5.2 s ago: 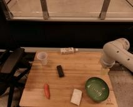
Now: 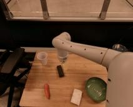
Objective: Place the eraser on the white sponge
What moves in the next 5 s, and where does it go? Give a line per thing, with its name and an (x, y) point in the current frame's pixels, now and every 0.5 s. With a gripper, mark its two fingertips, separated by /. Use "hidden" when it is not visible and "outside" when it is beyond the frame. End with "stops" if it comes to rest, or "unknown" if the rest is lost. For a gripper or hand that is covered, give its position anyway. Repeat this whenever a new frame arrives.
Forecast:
robot's right gripper: (65, 72)/(60, 63) (67, 71)/(65, 62) (69, 71)/(71, 61) (65, 71)/(66, 62) (63, 72)/(65, 63) (62, 73)/(64, 64) (62, 74)/(63, 65) (61, 74)/(63, 65) (58, 73)/(62, 65) (57, 72)/(63, 65) (57, 73)/(62, 66)

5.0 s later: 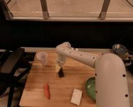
black eraser: (60, 71) (62, 72) (63, 74) (64, 75) (66, 76) (67, 77) (69, 78) (70, 79) (71, 81) (73, 82) (74, 83)
robot's right gripper: (57, 73)/(62, 66) (56, 73)/(62, 66) (57, 72)/(61, 67) (64, 68)/(65, 67) (66, 69)/(68, 68) (69, 70)/(70, 69) (71, 72)/(72, 71) (71, 75)/(73, 73) (71, 75)/(73, 73) (72, 77)/(73, 75) (72, 80)/(74, 78)

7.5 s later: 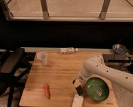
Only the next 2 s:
black eraser: (78, 87) (78, 88) (79, 91) (80, 96) (80, 98)
robot's right gripper: (76, 84)/(78, 82) (76, 85)/(77, 83) (76, 87)/(78, 85) (76, 94)/(79, 89) (75, 100)/(81, 88)

